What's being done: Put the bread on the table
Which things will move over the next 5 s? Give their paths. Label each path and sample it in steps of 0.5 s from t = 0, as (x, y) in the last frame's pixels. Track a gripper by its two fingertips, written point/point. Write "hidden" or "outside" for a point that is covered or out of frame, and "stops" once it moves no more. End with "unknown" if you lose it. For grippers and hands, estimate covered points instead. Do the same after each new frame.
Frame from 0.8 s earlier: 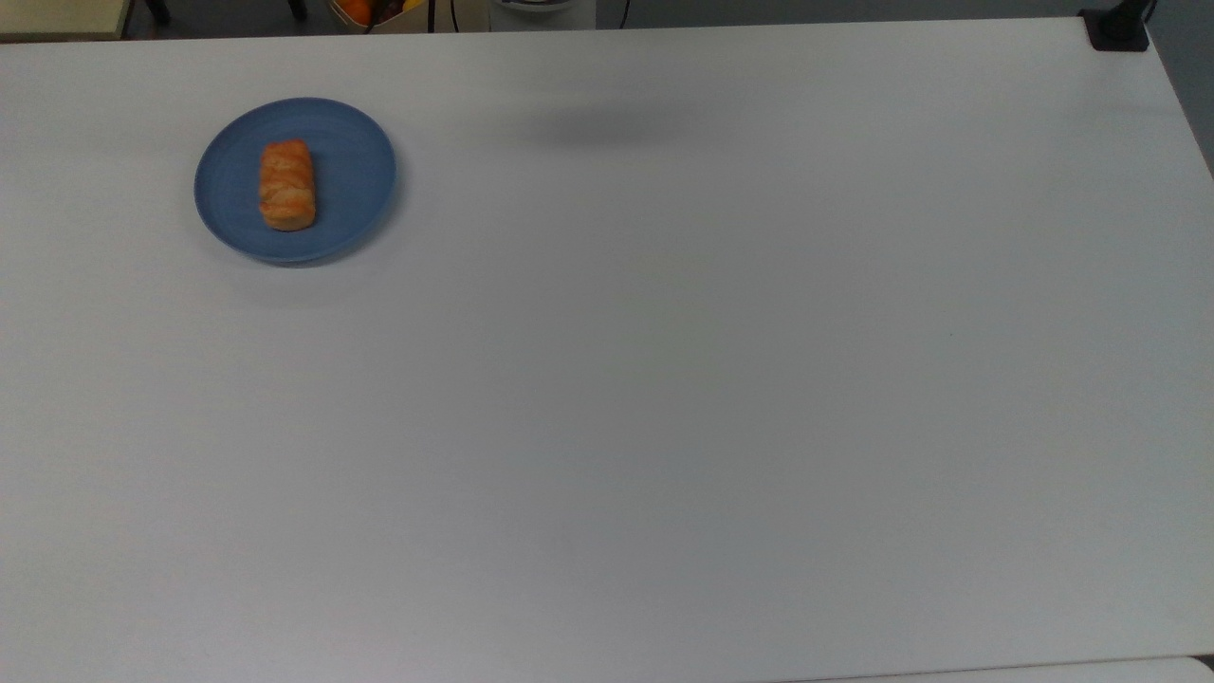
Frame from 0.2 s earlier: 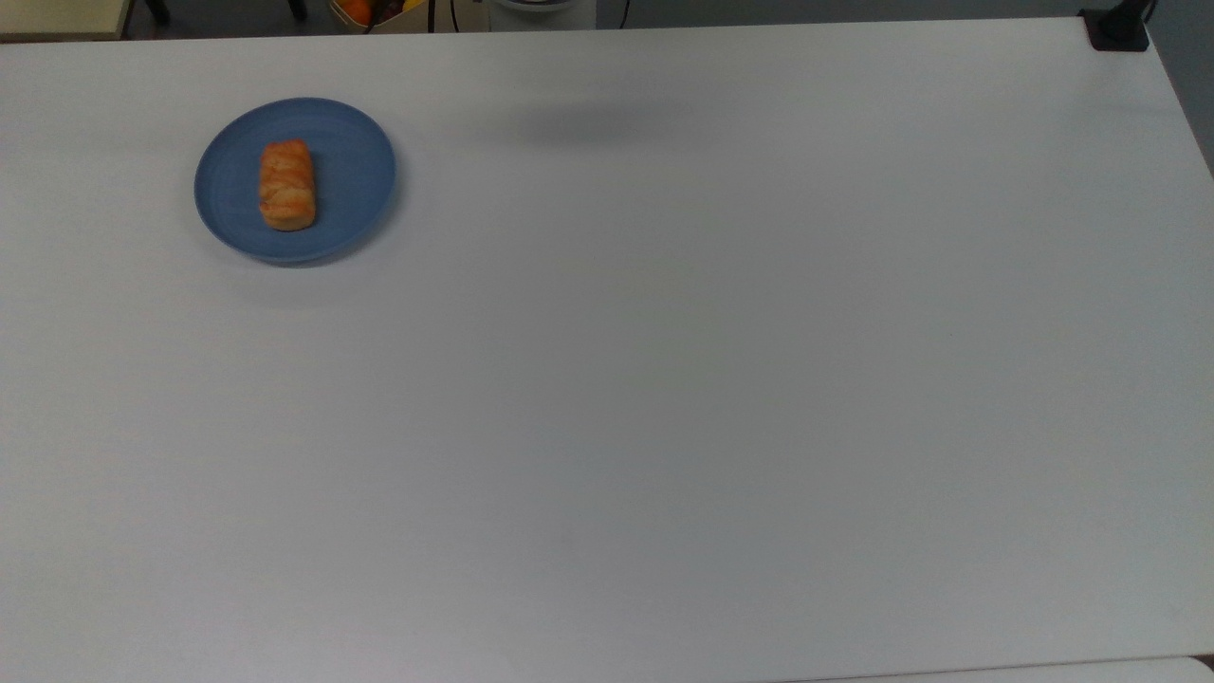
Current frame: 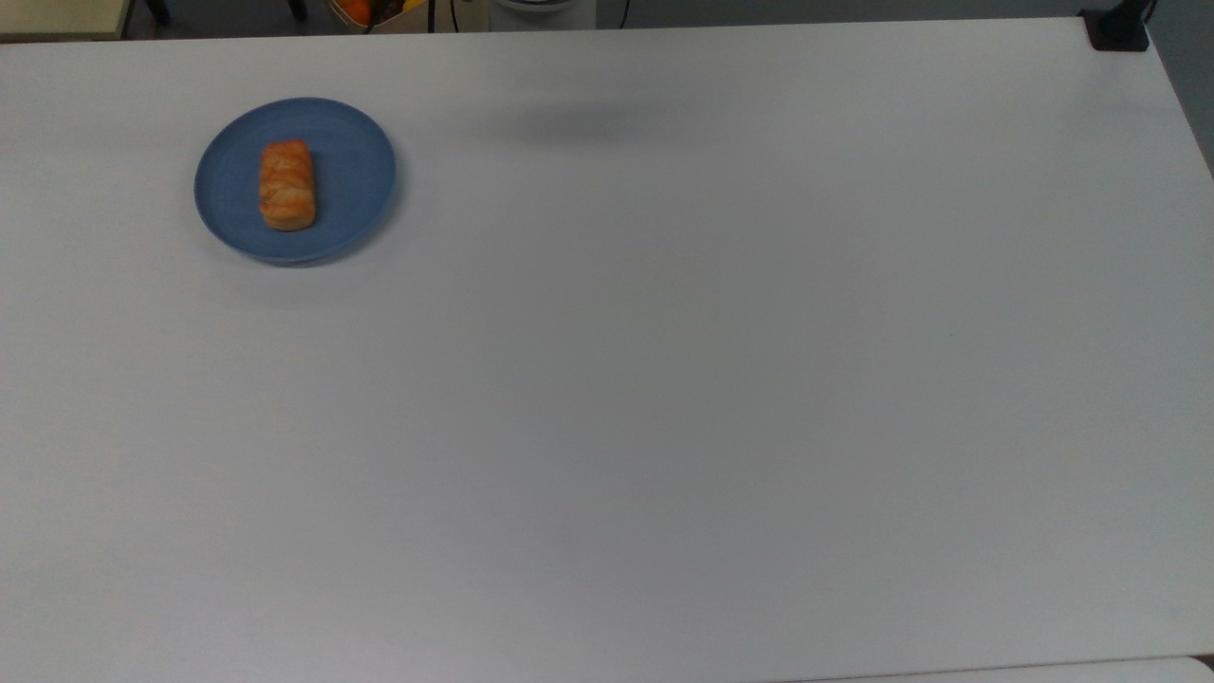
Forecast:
golden bread roll: (286, 184) (286, 184) (286, 184) (286, 184) (286, 184) (286, 184) (285, 185) (278, 182) (260, 151) (259, 121) (333, 107)
gripper: outside/(460, 1) outside (174, 17)/(274, 30) (197, 94)/(287, 104) (220, 145)/(305, 148) (241, 177)/(321, 179) (259, 186)/(314, 188) (267, 185)/(298, 186) (259, 155)/(279, 156) (250, 113)/(272, 115) (297, 92)/(321, 94)

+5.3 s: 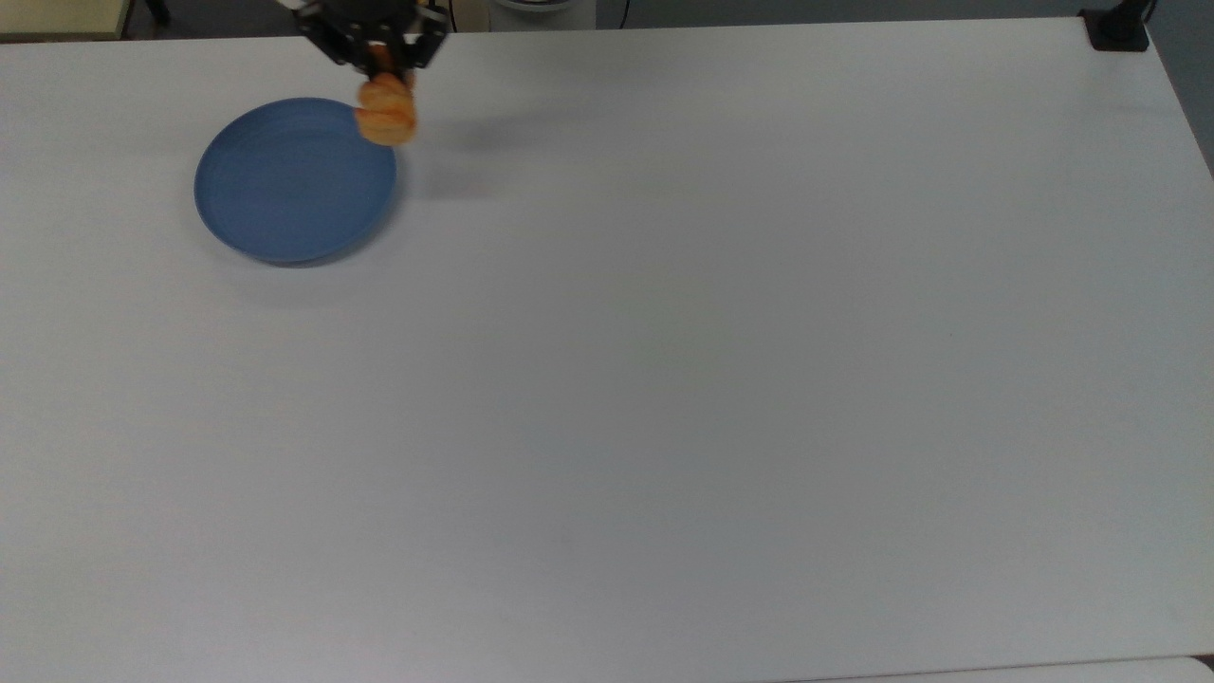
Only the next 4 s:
golden bread roll: (387, 99) (546, 114) (645, 132) (697, 144) (706, 149) stops
gripper: (381, 98)/(405, 101) (532, 124)/(555, 124) (647, 157)/(668, 157) (699, 178)/(724, 177) (691, 177)/(743, 177) (686, 168)/(760, 170) (643, 142)/(732, 149) (457, 80)/(559, 90) (334, 27)/(438, 45)

